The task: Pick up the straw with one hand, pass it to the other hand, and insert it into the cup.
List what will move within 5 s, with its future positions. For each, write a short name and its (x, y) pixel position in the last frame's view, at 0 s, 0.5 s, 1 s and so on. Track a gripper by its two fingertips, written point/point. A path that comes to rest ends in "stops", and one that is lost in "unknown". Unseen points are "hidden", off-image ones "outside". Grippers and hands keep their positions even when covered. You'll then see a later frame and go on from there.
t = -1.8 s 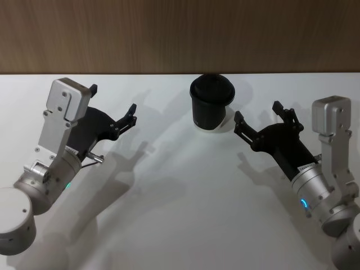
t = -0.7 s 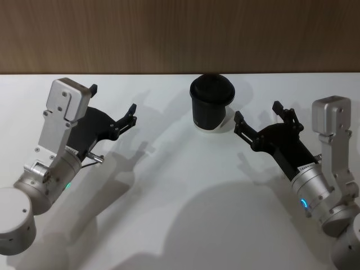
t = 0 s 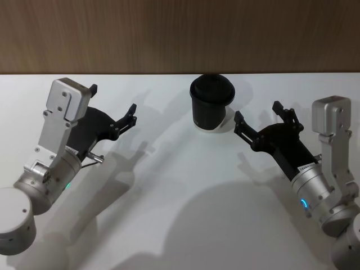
robot's right gripper: (238, 114)/(276, 104) (240, 115)/(277, 105) (246, 121)/(283, 111) (253, 126)/(290, 117) (261, 136)/(298, 126) (266, 143)/(303, 134) (265, 146)/(301, 138) (266, 148)/(301, 141) (265, 150)/(299, 143) (263, 151)/(297, 143) (261, 152)/(295, 144)

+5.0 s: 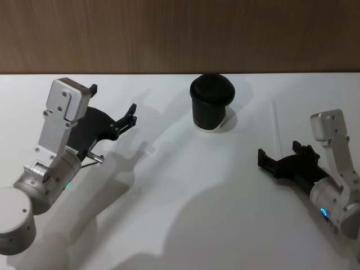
white plastic straw: (278, 139) (278, 139) (273, 139) (272, 134) (275, 114) (271, 83) (255, 59) (230, 57) (217, 61) (209, 66) (207, 67)
robot's left gripper: (95, 86)/(133, 106) (95, 86)/(133, 106) (95, 86)/(133, 106) (95, 86)/(133, 106) (95, 86)/(133, 106) (95, 86)/(133, 106) (95, 86)/(133, 106) (95, 86)/(133, 106) (97, 86)/(134, 107) (104, 86)/(141, 110) (108, 84)/(143, 108)
robot's right gripper: (261, 152)/(295, 144) (267, 150)/(287, 145) (275, 149)/(280, 148) (278, 147)/(279, 147) (283, 128)/(284, 127) (285, 97)/(286, 97) (274, 73)/(276, 72) (255, 71)/(256, 69) (242, 75)/(243, 74) (239, 78)/(239, 76) (238, 78)/(239, 77)

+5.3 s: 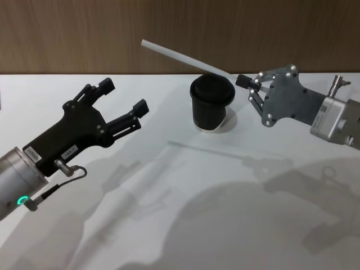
white plastic straw: (207, 67) (207, 67) (207, 67) (207, 67) (207, 67) (207, 66) (208, 64) (208, 64) (208, 64) (210, 57) (213, 44)
robot's left gripper: (112, 81)/(145, 103) (123, 76)/(150, 89) (152, 76)/(172, 76) (181, 68)/(197, 61) (196, 57)/(211, 48) (202, 51)/(214, 43) (206, 48)/(211, 44) (206, 48)/(207, 48) (207, 48)/(207, 48) (211, 41)/(212, 41) (216, 26)/(217, 27)
robot's right gripper: (238, 79)/(238, 77) (238, 79)/(238, 77) (238, 79)/(238, 77) (238, 79)/(238, 77) (238, 79)/(238, 77) (238, 79)/(238, 77) (238, 79)/(238, 77) (237, 79)/(238, 76) (230, 87)/(239, 65) (226, 99)/(245, 53) (226, 101)/(246, 51)

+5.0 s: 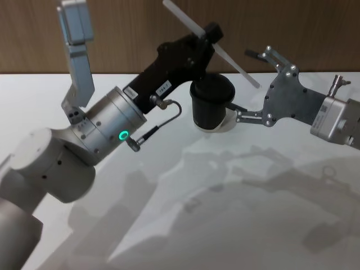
white plastic straw: (213, 44) (209, 28) (209, 22) (210, 16) (213, 17) (217, 21) (218, 24) (220, 26) (220, 28) stops
robot's left gripper: (216, 26)/(217, 27) (215, 11)/(217, 12) outside/(207, 1) (214, 2)/(216, 3) (221, 7)/(222, 8) (227, 14)/(229, 15) (232, 21)/(234, 22) (229, 24)/(231, 25) (225, 23)/(227, 24) stops

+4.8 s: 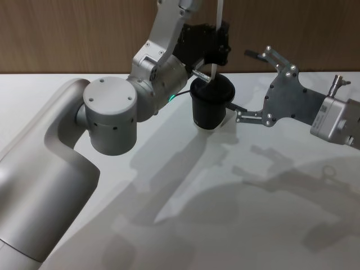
white plastic straw: (218, 30) (221, 29) (221, 31) (221, 35) (221, 56) (220, 70) stops
robot's left gripper: (223, 25)/(225, 26) (227, 23)/(228, 24) (226, 26)/(228, 26) (225, 29)/(227, 30) (221, 27)/(233, 33) (213, 24)/(242, 39) (192, 31)/(230, 52) (176, 33)/(214, 54) (164, 27)/(205, 49) (152, 17)/(196, 40) (149, 11)/(192, 34)
robot's right gripper: (226, 101)/(246, 51) (226, 101)/(246, 51) (226, 101)/(246, 51) (226, 101)/(246, 51) (226, 101)/(246, 51) (226, 101)/(246, 51) (228, 78)/(255, 26) (235, 41)/outside (241, 20)/outside (238, 27)/outside (225, 53)/(263, 31)

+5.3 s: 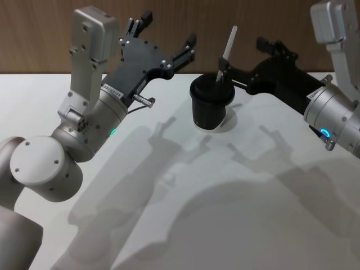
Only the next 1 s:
robot's right gripper: (221, 61)/(258, 40) (219, 66)/(255, 46) (218, 67)/(255, 47)

